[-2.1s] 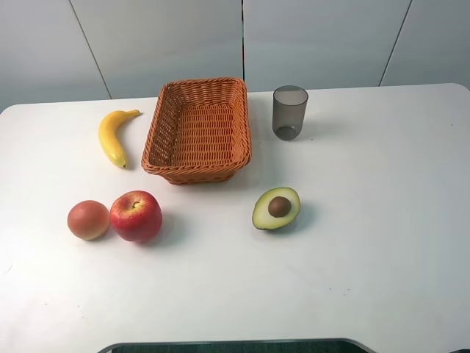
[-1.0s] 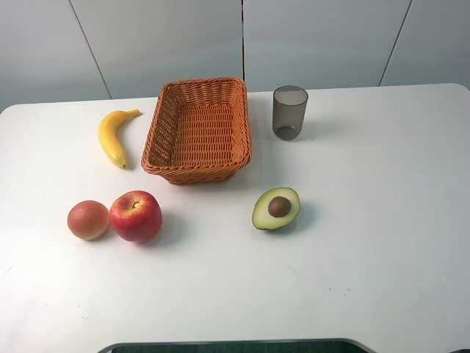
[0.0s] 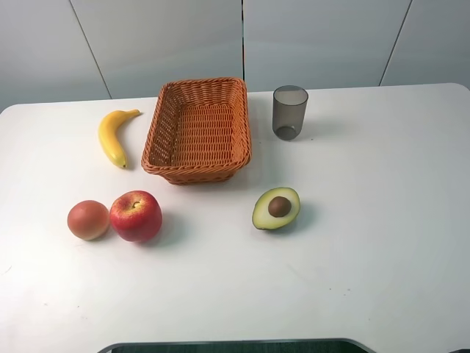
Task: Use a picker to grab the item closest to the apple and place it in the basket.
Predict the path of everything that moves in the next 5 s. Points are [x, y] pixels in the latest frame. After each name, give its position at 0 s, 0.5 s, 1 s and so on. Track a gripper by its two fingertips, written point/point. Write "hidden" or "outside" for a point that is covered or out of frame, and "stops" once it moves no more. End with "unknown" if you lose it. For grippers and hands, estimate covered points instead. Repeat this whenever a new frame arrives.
black robot gripper: outside [4, 185]/[0, 184] [43, 195]/[1, 193] [67, 199]/[14, 196] [82, 202]/[32, 199] [93, 212]/[46, 206] [98, 218]/[52, 212] [102, 219]/[57, 214] [105, 218]/[60, 214] [106, 216]/[62, 213] [105, 220]/[67, 215]

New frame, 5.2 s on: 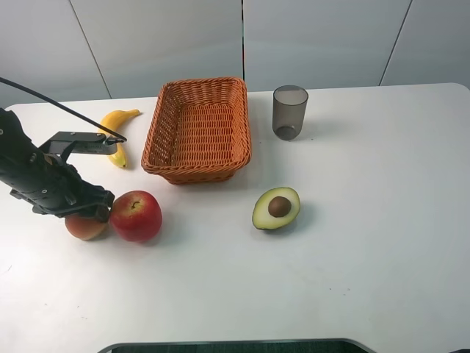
round orange-brown bun: [86, 220] [88, 217] [85, 220] [102, 188] [135, 131] [171, 105] [197, 116] [212, 118] [223, 110] [224, 109] [224, 113]
black robot gripper: [104, 221]/[69, 216] [105, 219]/[71, 213] [103, 221]/[67, 216] [121, 189]/[84, 183] [154, 133]/[117, 126] [189, 108]/[153, 101] [214, 119]/[179, 112] [217, 121]/[179, 113] [215, 116]/[174, 107] [170, 105]/[125, 98] outside

